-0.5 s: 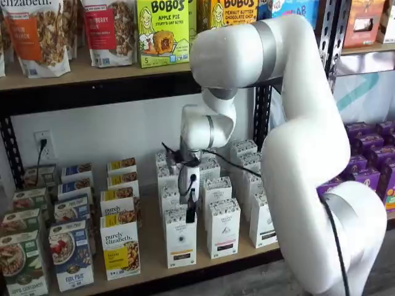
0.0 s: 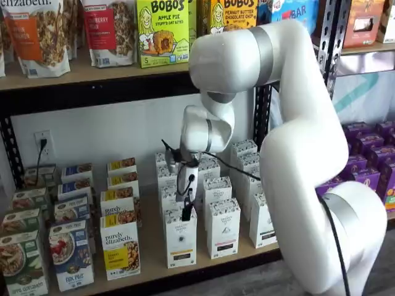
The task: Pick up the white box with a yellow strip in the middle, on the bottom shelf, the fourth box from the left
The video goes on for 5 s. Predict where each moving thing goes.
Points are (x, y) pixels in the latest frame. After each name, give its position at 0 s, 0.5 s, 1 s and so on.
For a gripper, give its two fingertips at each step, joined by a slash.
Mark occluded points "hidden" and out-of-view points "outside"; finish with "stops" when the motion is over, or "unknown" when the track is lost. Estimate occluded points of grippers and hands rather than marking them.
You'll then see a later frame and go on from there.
gripper: (186, 218)/(180, 200) (185, 219)/(180, 202) (186, 221)/(181, 203) (186, 223)/(180, 206) (186, 225)/(181, 208) (186, 228)/(181, 211) (187, 228)/(182, 212) (187, 228)/(182, 213) (187, 227)/(183, 215) stops

